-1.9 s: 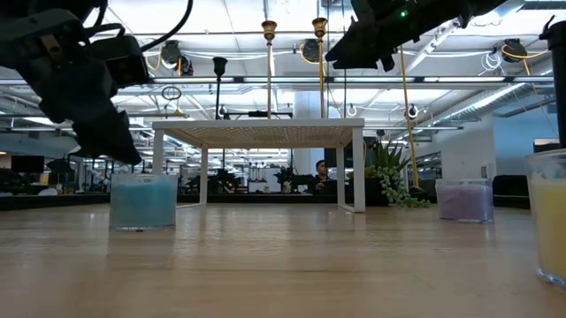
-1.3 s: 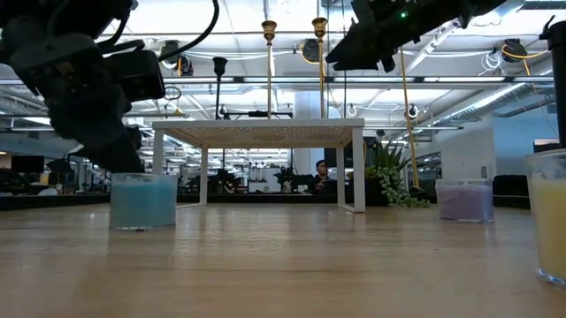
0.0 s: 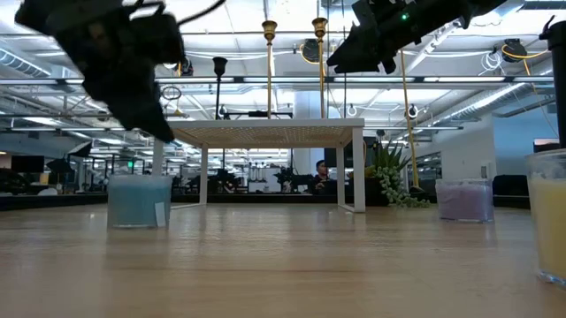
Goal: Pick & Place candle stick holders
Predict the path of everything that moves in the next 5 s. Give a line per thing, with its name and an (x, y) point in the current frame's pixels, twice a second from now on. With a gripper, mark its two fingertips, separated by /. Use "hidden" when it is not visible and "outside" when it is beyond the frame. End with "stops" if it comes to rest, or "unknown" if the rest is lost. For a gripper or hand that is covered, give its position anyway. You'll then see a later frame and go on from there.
blue candle in glass holder: (140, 201) (140, 201) (140, 201) (140, 197) (169, 125) (197, 84) (202, 105) (200, 111) stops
robot's left gripper: (172, 143)/(172, 143) (162, 148)/(157, 145) (158, 183)/(152, 181) (157, 183)/(157, 183) (175, 125)/(175, 125) (197, 70)/(198, 70) (199, 102)/(199, 102) (196, 110)/(197, 109) (192, 102)/(196, 101) (193, 57)/(195, 53) (197, 58)/(199, 54)
robot's right gripper: (330, 61)/(337, 68) (332, 72)/(339, 79) (330, 63)/(333, 74) (331, 41)/(330, 56) (330, 40)/(330, 55) (328, 33)/(328, 48) (328, 33)/(328, 48) (328, 33)/(328, 48) (331, 39)/(330, 54) (372, 65)/(365, 80) (453, 132)/(444, 142)

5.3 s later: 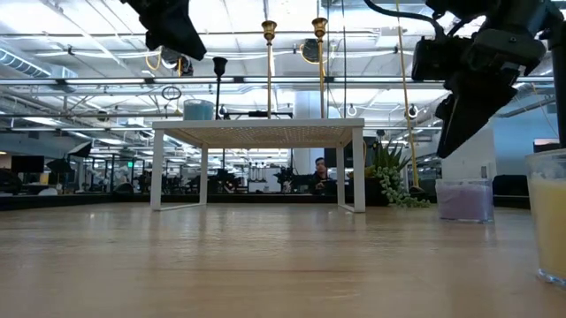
purple candle in glass holder: (465, 201) (468, 198) (470, 195) (440, 151) (365, 82) (325, 85) (330, 106) stops
robot's left gripper: (202, 58)/(205, 54) (202, 58)/(204, 53) (202, 58)/(204, 53) (202, 58)/(204, 53) (202, 58)/(204, 53) (202, 52)/(203, 47) (201, 47)/(201, 42) stops
robot's right gripper: (453, 135)/(447, 144) (469, 170)/(465, 174) (468, 172)/(467, 173) (442, 139)/(442, 140) (356, 58)/(356, 58) (329, 84)/(329, 84) (331, 94)/(331, 94) (328, 97)/(328, 97) (328, 63)/(327, 65) outside outside

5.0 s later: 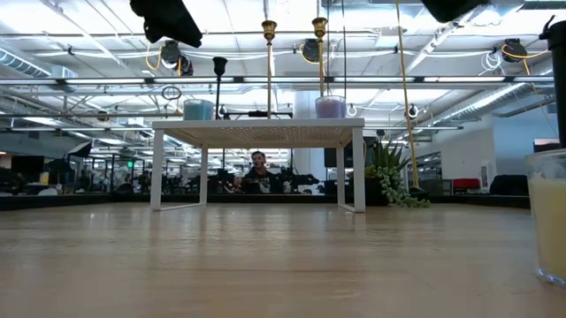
yellow candle in glass holder: (555, 217) (555, 217) (561, 216) (558, 217) (485, 179) (370, 116) (255, 53) (260, 77) (266, 100) (268, 106) (270, 111)
robot's left gripper: (200, 46)/(201, 40) (201, 45)/(201, 39) (209, 37)/(209, 31) (209, 37)/(209, 31) (210, 36)/(210, 30) (210, 30)/(209, 24) (202, 28)/(200, 22) (186, 27)/(185, 22) stops
robot's right gripper: outside outside outside outside outside (329, 29)/(329, 29) (263, 35)/(263, 35) (270, 70)/(270, 70) (270, 89)/(270, 89) (272, 93)/(272, 93) (273, 93)/(272, 94)

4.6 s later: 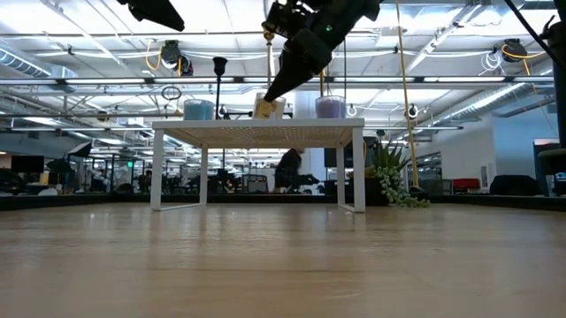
robot's left gripper: (184, 30)/(183, 26) (184, 30)/(183, 26) (179, 29)/(179, 26) (152, 29)/(152, 24) (151, 63)/(149, 58) (147, 45)/(146, 44) (148, 70)/(147, 70) (146, 85)/(146, 85) (136, 74)/(135, 73) (129, 77)/(127, 76) (130, 81)/(127, 79)
robot's right gripper: (274, 95)/(274, 95) (273, 95)/(272, 95) (284, 45)/(282, 46) outside (418, 20)/(415, 22) (440, 38)/(440, 38) (451, 71)/(451, 71) (457, 74)/(457, 74) (465, 77)/(465, 77) (466, 79)/(465, 79) (459, 47)/(458, 48)

